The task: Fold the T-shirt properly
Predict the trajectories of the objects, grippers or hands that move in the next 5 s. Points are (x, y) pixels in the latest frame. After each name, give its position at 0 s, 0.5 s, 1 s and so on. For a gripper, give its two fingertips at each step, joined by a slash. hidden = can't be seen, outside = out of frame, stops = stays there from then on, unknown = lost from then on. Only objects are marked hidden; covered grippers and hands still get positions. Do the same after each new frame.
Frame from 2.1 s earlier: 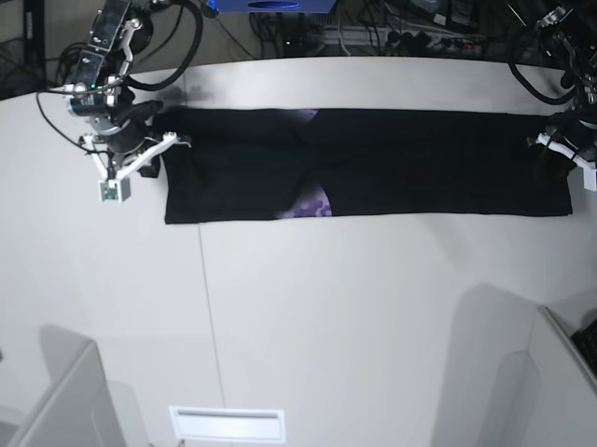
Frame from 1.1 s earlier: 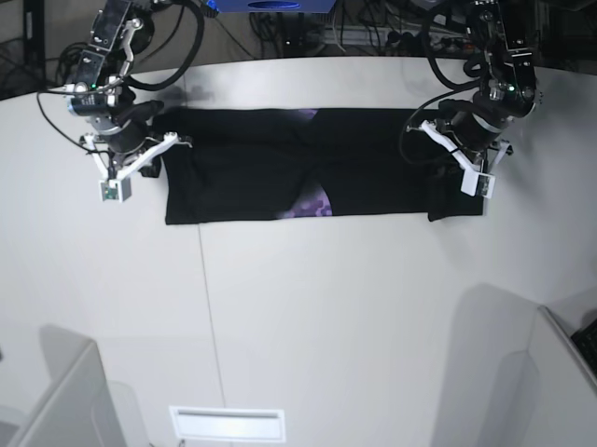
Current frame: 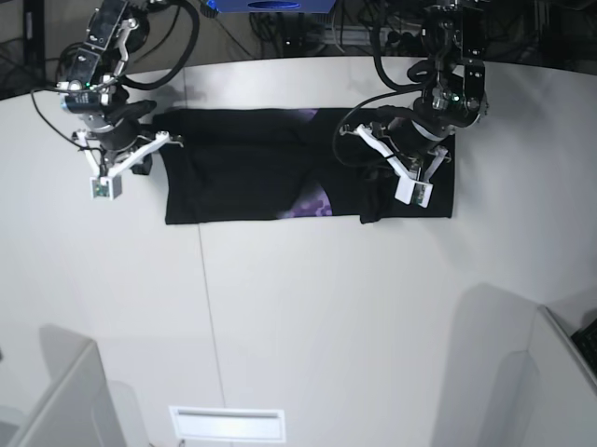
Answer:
black T-shirt with sun print: (310, 165) (310, 165) (310, 165) (310, 165) (310, 165) (310, 165) (310, 165) (310, 164) (310, 164) (310, 169) (297, 173)
robot's left gripper: (361, 178)/(358, 177) (361, 178)/(358, 177) (373, 186)/(344, 180) (356, 196)/(320, 186) (505, 181)/(505, 181) (516, 150)/(516, 150) (491, 153)/(491, 153) (471, 162)/(470, 162) (453, 161)/(453, 161) (426, 159)/(426, 159) (386, 168)/(386, 168)
robot's right gripper: (144, 179)/(144, 179) (144, 179)/(144, 179) (144, 179)/(144, 179) (144, 179)/(144, 179) (181, 185)/(144, 181) (184, 186)/(156, 175) (192, 188)/(166, 175) (200, 172)/(188, 168) (191, 172)/(189, 171) (225, 193)/(222, 193) (256, 195)/(252, 194)

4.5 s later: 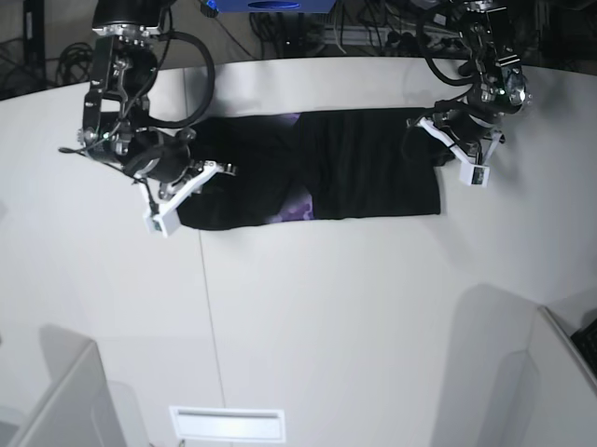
black T-shirt with sun print: (311, 169) (298, 172) (285, 176) (282, 180) (288, 180) (295, 179) (301, 179) stops
robot's left gripper: (427, 158)/(427, 158) (389, 166)/(388, 166) (353, 171)/(352, 171) (349, 177)/(349, 177) (349, 177)/(348, 177) (350, 177)/(350, 177) (350, 176)/(350, 176) (350, 177)/(350, 176) (353, 174)/(353, 174) (400, 166)/(400, 166) (472, 152)/(472, 152)
robot's right gripper: (220, 194)/(217, 194) (256, 194)/(253, 193) (252, 210)/(248, 210) (276, 211)/(273, 210) (290, 211)/(287, 210) (321, 204)/(318, 203) (326, 201)/(323, 200) (328, 196)/(325, 196) (328, 196)/(325, 196) (329, 196)/(326, 195) (335, 194)/(332, 194)

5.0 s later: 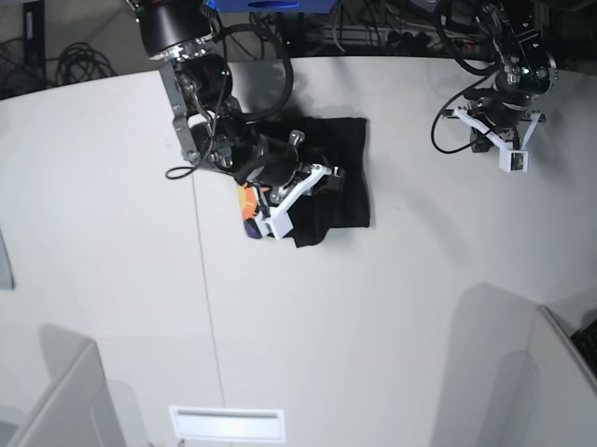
black T-shirt with sun print: (302, 177) (306, 175) (310, 174) (310, 174) (310, 174) (309, 174) (309, 173) (307, 171) (299, 163) (285, 154) (280, 153)
robot's left gripper: (472, 152)/(472, 152) (479, 151)/(479, 151) (488, 150)/(488, 150) (458, 160)/(458, 160) (437, 183)/(396, 177) (385, 185)/(347, 180) (351, 184)/(325, 181) (345, 178)/(339, 176) (333, 181)/(328, 174) (305, 182)/(303, 173) (287, 182)/(289, 173)
robot's right gripper: (335, 194)/(332, 194) (361, 190)/(333, 188) (440, 152)/(412, 164) (331, 228)/(330, 228) (266, 216)/(265, 215) (251, 208)/(250, 208) (211, 189)/(210, 189) (154, 174)/(154, 173) (136, 156)/(136, 155) (113, 124)/(112, 123) (116, 119)/(116, 118)

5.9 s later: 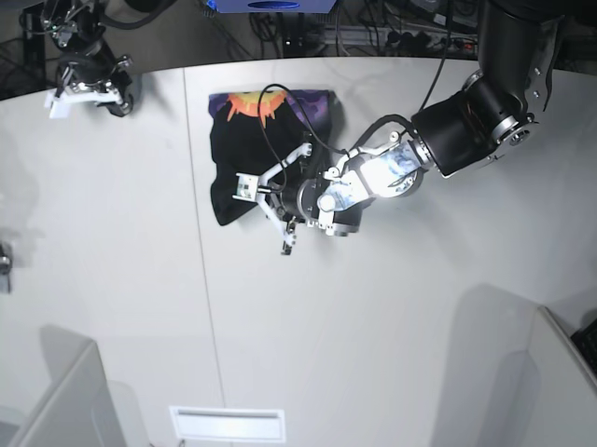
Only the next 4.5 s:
black T-shirt with sun print: (272, 151) (275, 159) (284, 183) stops
robot's left gripper: (271, 187)/(273, 178) (272, 218)/(277, 187) (264, 310)/(257, 264) (370, 253)/(370, 253) (401, 133)/(401, 133) (408, 55)/(408, 54) (393, 4)/(393, 4) outside (394, 10)/(394, 10) (395, 17)/(394, 17)
robot's right gripper: (118, 118)/(117, 118) (118, 118)/(118, 118) (160, 128)/(159, 128) (133, 140)/(133, 139) (110, 133)/(109, 133) (130, 52)/(129, 52) outside outside outside/(209, 0) (215, 1)/(215, 1)

